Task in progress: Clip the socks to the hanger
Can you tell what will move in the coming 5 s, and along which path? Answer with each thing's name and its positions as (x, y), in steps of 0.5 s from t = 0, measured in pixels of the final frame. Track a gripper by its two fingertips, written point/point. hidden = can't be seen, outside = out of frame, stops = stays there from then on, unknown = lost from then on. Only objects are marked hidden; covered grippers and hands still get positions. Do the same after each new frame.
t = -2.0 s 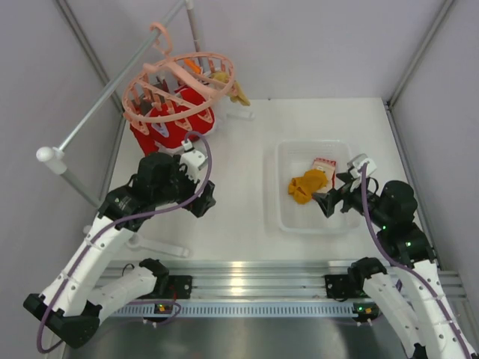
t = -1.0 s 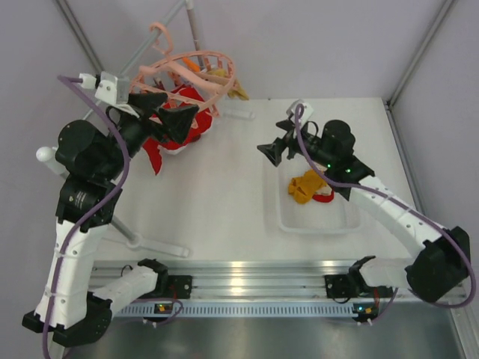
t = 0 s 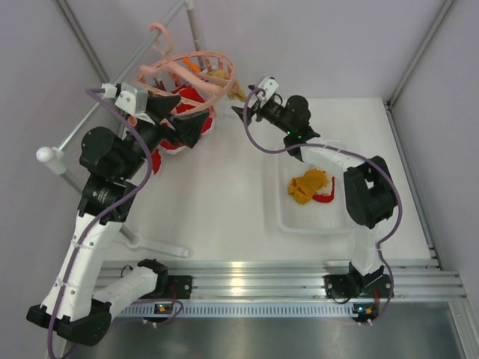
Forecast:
robot's left gripper: (180, 96)/(207, 109) (178, 96)/(206, 109) (183, 89)/(209, 107) (189, 95)/(211, 118) (190, 95)/(212, 119) (190, 96)/(212, 119) (190, 97)/(212, 120) (193, 101)/(209, 129) (221, 116)/(221, 142) (231, 118)/(226, 135) (230, 104)/(227, 121)
robot's right gripper: (232, 106)/(249, 86) (227, 91)/(238, 77) (231, 102)/(232, 99) (233, 99)/(243, 84) (229, 98)/(238, 86) (229, 96)/(235, 88) (231, 94)/(232, 92) (237, 98)/(238, 96) (234, 113)/(235, 111) (234, 113)/(235, 111) (240, 112)/(241, 109)

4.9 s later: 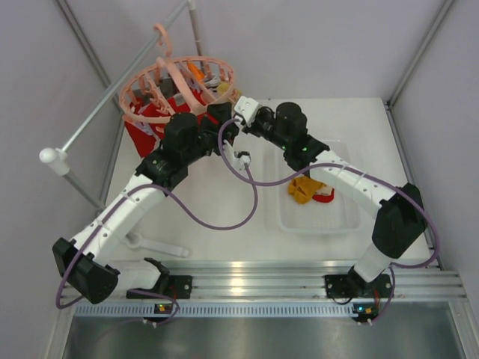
robot's left gripper: (230, 105)/(227, 121) (227, 104)/(224, 116) (226, 108)/(226, 109) (225, 106)/(225, 108) (228, 105)/(227, 106) (228, 104)/(228, 105) (228, 104)/(227, 109) (229, 107)/(226, 113) (230, 101)/(227, 109) (234, 99)/(231, 106) (233, 98)/(231, 103)
robot's right gripper: (240, 112)/(241, 109) (239, 110)/(241, 108) (236, 115)/(238, 112) (254, 106)/(263, 92) (238, 116)/(242, 104) (234, 109)/(234, 106) (233, 108)/(234, 107) (234, 107)/(234, 105) stops

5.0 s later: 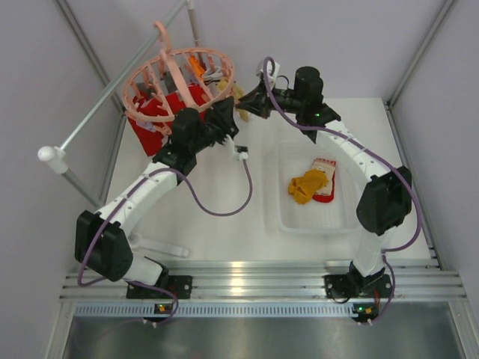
mustard yellow sock: (303, 188) (303, 188) (303, 188) (303, 188) (303, 188) (305, 185) (303, 159) (294, 144) (275, 104) (255, 96) (252, 96)
robot's right gripper: (236, 104)/(237, 103) (237, 117)/(245, 96) (286, 142)/(300, 129) (313, 182)/(325, 183) (313, 183)/(322, 186) (314, 179)/(314, 179) (308, 156)/(309, 157) (299, 132)/(299, 132) (279, 97)/(280, 97) (260, 90)/(260, 90) (256, 91)/(257, 92)

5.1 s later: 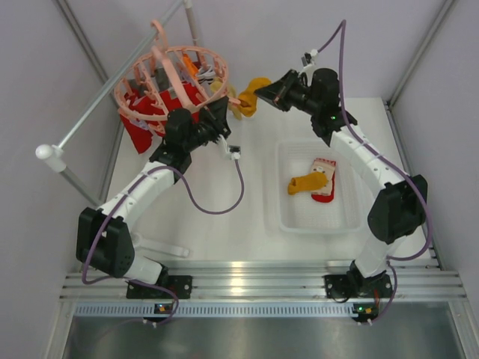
mustard yellow sock: (251, 96) (252, 88) (247, 91) (245, 91) (244, 92) (243, 94) (241, 99) (241, 99) (236, 103) (234, 107) (233, 113)
robot's left gripper: (226, 100)/(226, 100) (226, 100)/(226, 100) (226, 100)/(226, 100) (226, 100)/(225, 100) (226, 98)/(225, 100) (228, 97)/(226, 100) (230, 94)/(226, 103) (231, 92)/(226, 107) (220, 99)/(222, 120) (208, 117)/(219, 145) (179, 123)/(205, 149)
robot's right gripper: (255, 92)/(255, 92) (254, 85)/(254, 85) (244, 92)/(245, 93) (244, 91)/(244, 92) (243, 91)/(243, 92) (242, 93)/(243, 94) (242, 92)/(243, 93) (243, 94)/(244, 95) (245, 97)/(246, 98) (250, 103)/(255, 109) (251, 114)/(259, 111)

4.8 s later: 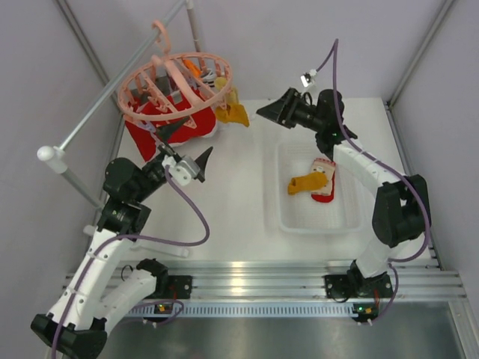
mustard yellow sock: (233, 114) (233, 112) (231, 111) (234, 112) (237, 113) (239, 107) (234, 97) (234, 98) (234, 99) (232, 105) (233, 110)
robot's left gripper: (190, 117)/(212, 146) (177, 141)/(202, 167) (184, 154)/(206, 181) (186, 147)/(207, 173) (186, 139)/(206, 165) (188, 129)/(205, 156) (192, 123)/(199, 143) (189, 121)/(201, 142) (193, 120)/(204, 141) (195, 118)/(207, 140) (195, 116)/(207, 137)
robot's right gripper: (257, 111)/(264, 115) (220, 134)/(226, 122) (197, 137)/(204, 121) (196, 128)/(202, 115) (192, 128)/(197, 118) (193, 125)/(194, 124) (201, 123)/(205, 115) (206, 130)/(214, 113) (223, 126)/(229, 110) (213, 125)/(214, 107) (195, 132)/(197, 115)

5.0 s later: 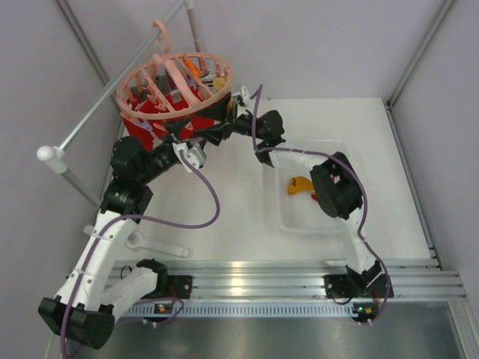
mustard yellow sock: (234, 111) (233, 113) (237, 120) (234, 109) (234, 100) (235, 97) (233, 97) stops
robot's left gripper: (194, 116)/(206, 138) (183, 110)/(202, 133) (179, 109)/(199, 130) (182, 110)/(202, 131) (183, 110)/(203, 133) (192, 109)/(204, 129) (202, 117)/(204, 129) (213, 113)/(210, 126) (222, 107)/(216, 120) (223, 105)/(216, 116) (222, 105)/(219, 110)
robot's right gripper: (192, 131)/(195, 114) (174, 133)/(177, 120) (180, 127)/(181, 126) (203, 125)/(210, 108) (201, 131)/(208, 111) (202, 117)/(204, 111) (208, 113)/(211, 107) (213, 118)/(216, 111) (214, 118)/(217, 111) (217, 115)/(219, 108) (218, 115)/(220, 108)

